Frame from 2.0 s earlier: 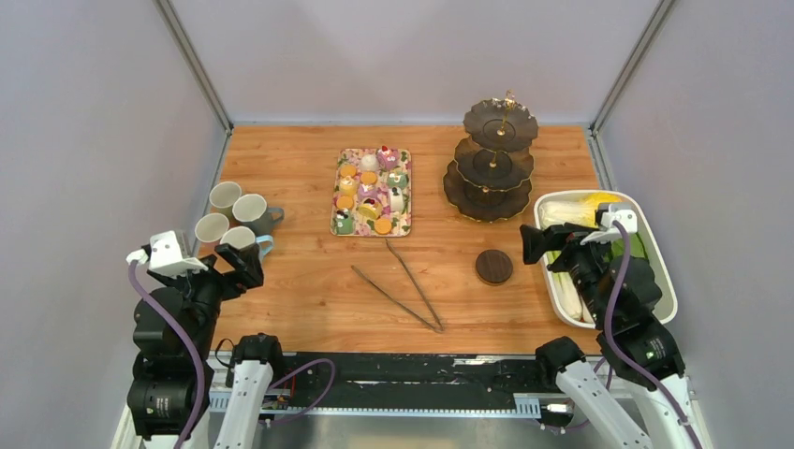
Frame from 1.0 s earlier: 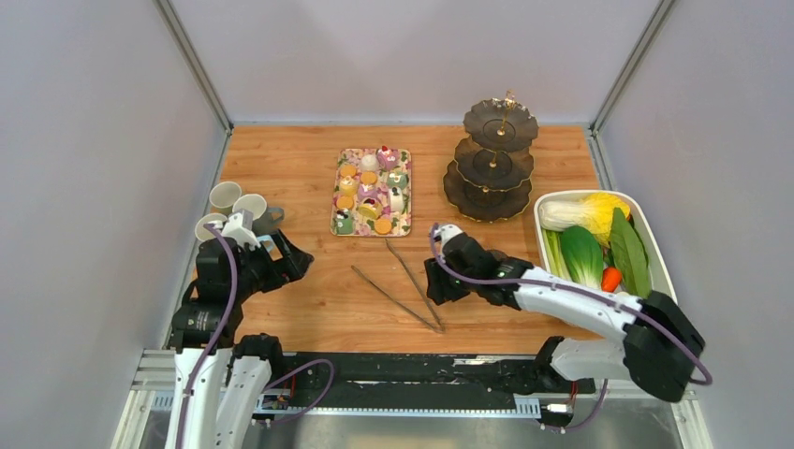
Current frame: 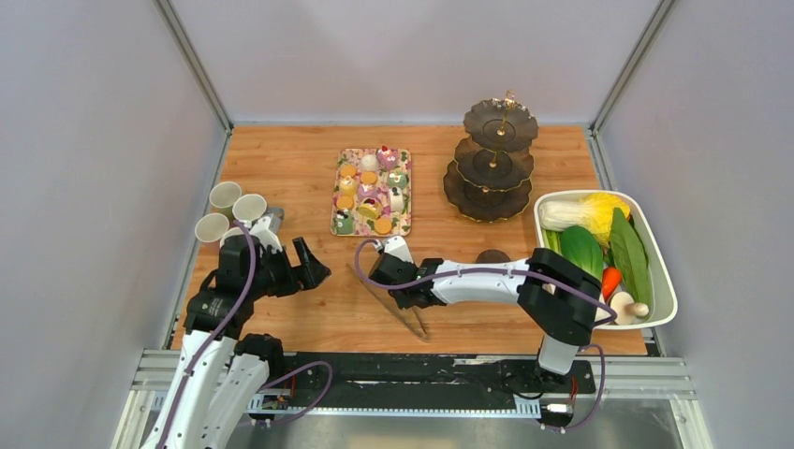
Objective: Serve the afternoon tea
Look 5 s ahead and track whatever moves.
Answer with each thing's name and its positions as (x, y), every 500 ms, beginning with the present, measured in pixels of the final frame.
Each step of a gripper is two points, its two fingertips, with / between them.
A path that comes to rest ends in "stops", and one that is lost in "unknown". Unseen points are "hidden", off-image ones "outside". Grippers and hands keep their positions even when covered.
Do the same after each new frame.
metal tongs: (396, 295) (398, 285) (401, 260) (396, 253) stops
robot's left gripper: (300, 278)/(329, 271) (320, 273)/(343, 263) (346, 256)/(364, 246) (360, 248)/(377, 237) (371, 243)/(381, 235) (375, 239)/(379, 236) (375, 240)/(378, 236) (376, 238)/(380, 234) (377, 238)/(380, 233) (376, 236)/(379, 232) (370, 240)/(382, 226)
robot's right gripper: (406, 295)/(406, 295) (411, 283)/(411, 283) (415, 257)/(415, 257) (409, 256)/(409, 256) (405, 258)/(405, 258) (404, 259)/(404, 259) (394, 254)/(417, 252) (390, 257)/(424, 250) (382, 266)/(414, 257) (380, 264)/(402, 257) (383, 265)/(395, 260)

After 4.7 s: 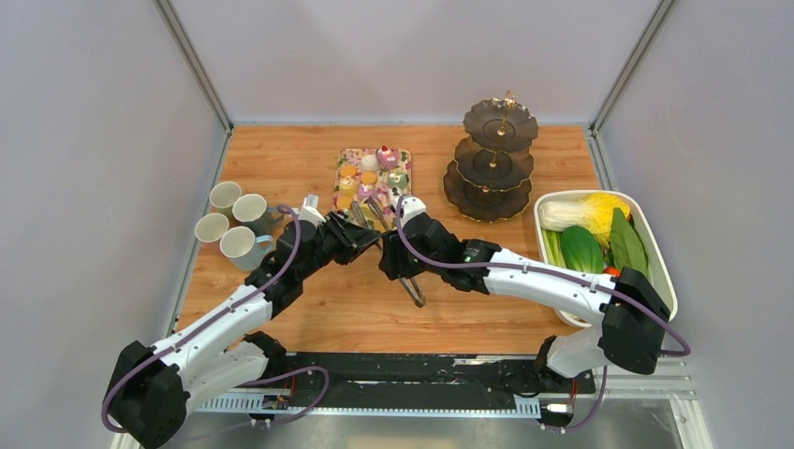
metal tongs: (393, 253) (397, 254) (398, 248) (398, 236) (400, 231) (402, 232) (403, 227) (427, 219) (460, 217) (459, 210) (460, 205)
yellow cake slice: (370, 210) (370, 210) (370, 210) (370, 210) (370, 210) (371, 211) (372, 207) (401, 185) (452, 175) hidden hidden
robot's left gripper: (376, 237)/(379, 232) (355, 237)/(373, 221) (281, 232)/(314, 222) (257, 250)/(293, 244) stops
robot's right gripper: (381, 264)/(396, 259) (384, 264)/(396, 260) (397, 256)/(415, 248) (392, 246)/(409, 234) (399, 239)/(414, 227) (403, 246)/(413, 237) (403, 239)/(411, 232) (427, 232)/(437, 228) (454, 227)/(465, 228) (457, 225)/(468, 227) (457, 211)/(467, 214)

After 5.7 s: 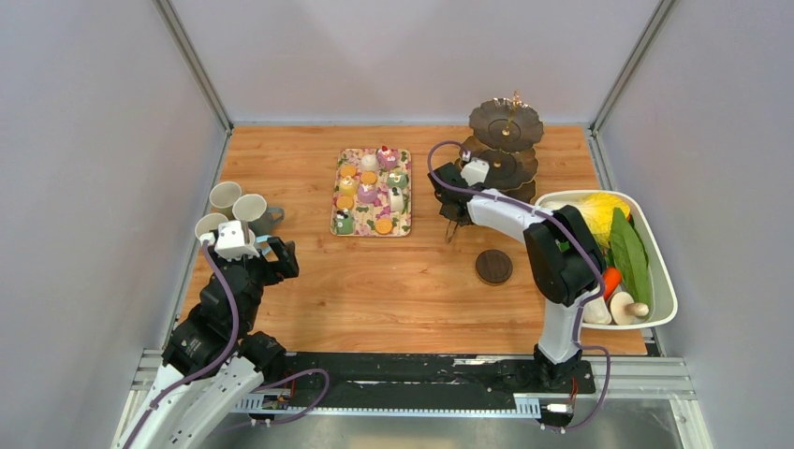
metal tongs: (460, 198) (461, 201) (462, 207) (450, 222) (426, 222) (409, 219) (409, 222) (419, 221) (455, 221) (491, 221) (513, 218)
robot's right gripper: (455, 209)/(464, 213) (452, 212)/(469, 218) (450, 217)/(470, 223) (439, 232)/(461, 232) (415, 235)/(434, 229) (402, 230)/(419, 224) (405, 234)/(417, 229) (415, 230)/(426, 226) (463, 230)/(474, 229) (492, 238)/(503, 240) (506, 222)/(517, 225)

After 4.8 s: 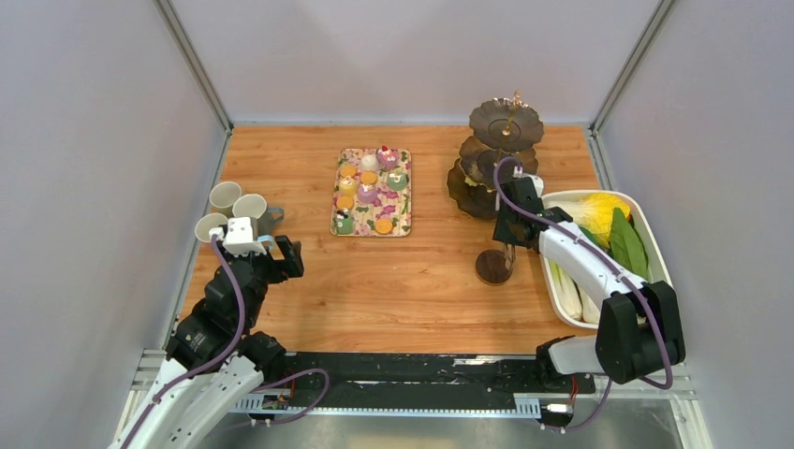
metal tongs: (512, 221) (513, 213) (513, 205) (514, 204) (515, 210) (510, 223) (487, 239) (414, 245) (393, 247) (375, 248) (375, 243)
small green cake: (344, 223) (344, 223) (344, 223) (344, 223) (344, 223) (344, 223) (344, 223) (344, 223) (344, 223) (344, 222) (354, 211)
robot's right gripper: (500, 234)/(510, 236) (506, 210)/(515, 212) (498, 215)/(507, 217) (496, 212)/(509, 215) (499, 220)/(515, 224) (507, 233)/(525, 237) (477, 246)/(493, 247) (404, 256)/(419, 251) (364, 255)/(382, 248) (360, 259)/(379, 252) (370, 254)/(381, 250)

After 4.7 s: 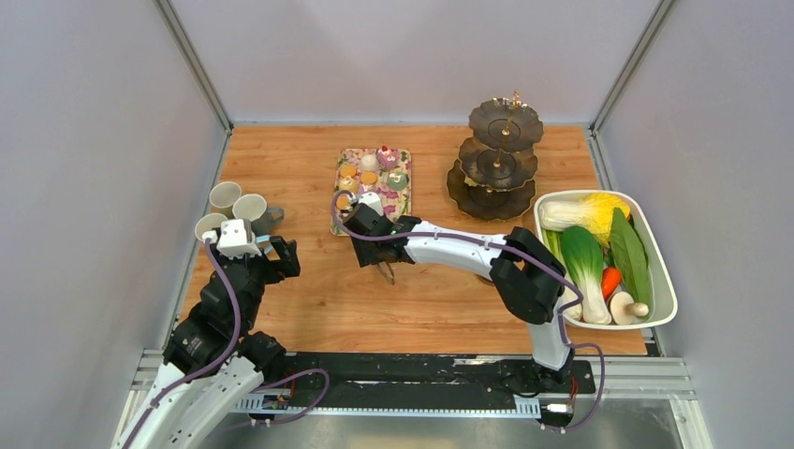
metal tongs: (366, 248) (383, 239) (446, 228) (480, 222) (487, 221) (485, 225) (485, 230) (464, 214) (429, 187) (407, 176) (406, 176)
small green cake: (344, 222) (363, 201) (426, 191) hidden hidden hidden (478, 196) hidden hidden hidden hidden
robot's right gripper: (364, 255)/(379, 250) (378, 248)/(388, 244) (443, 235)/(454, 234) (477, 233)/(488, 234) (479, 233)/(489, 233) (475, 237)/(492, 238) (480, 239)/(500, 240) (455, 231)/(472, 230) (422, 197)/(438, 193) (405, 188)/(420, 184) (406, 187)/(415, 184)

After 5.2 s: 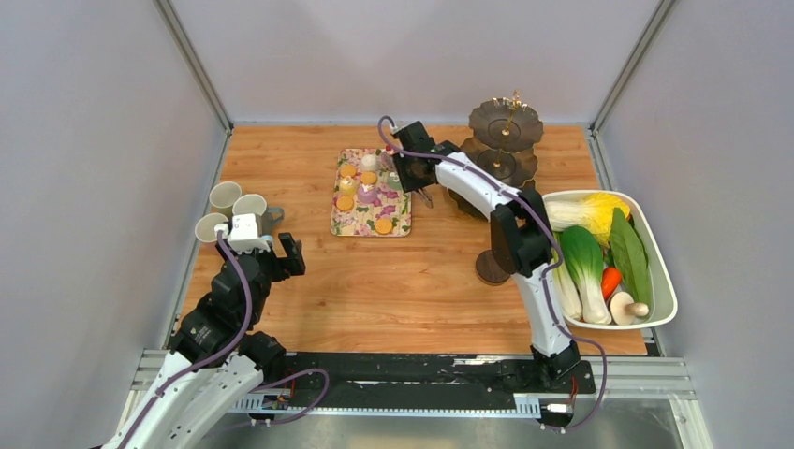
metal tongs: (407, 176) (431, 184) (470, 219) (504, 226) (511, 220) (509, 215) (507, 216) (507, 222) (480, 231) (436, 230) (402, 213)
pink cake with red topping: (387, 159) (405, 157) (445, 191) (488, 200) (504, 200) hidden hidden (498, 198) hidden hidden (498, 198)
robot's left gripper: (261, 245)/(300, 241) (261, 245)/(300, 241) (263, 231)/(302, 227) stops
robot's right gripper: (408, 187)/(417, 184) (427, 189)/(437, 186) (461, 235)/(471, 232) (503, 238)/(514, 239) (502, 229)/(513, 232) (493, 222)/(508, 228) (487, 226)/(504, 232) (492, 223)/(510, 230) (473, 242)/(491, 243) (421, 239)/(438, 233) (401, 225)/(417, 217)

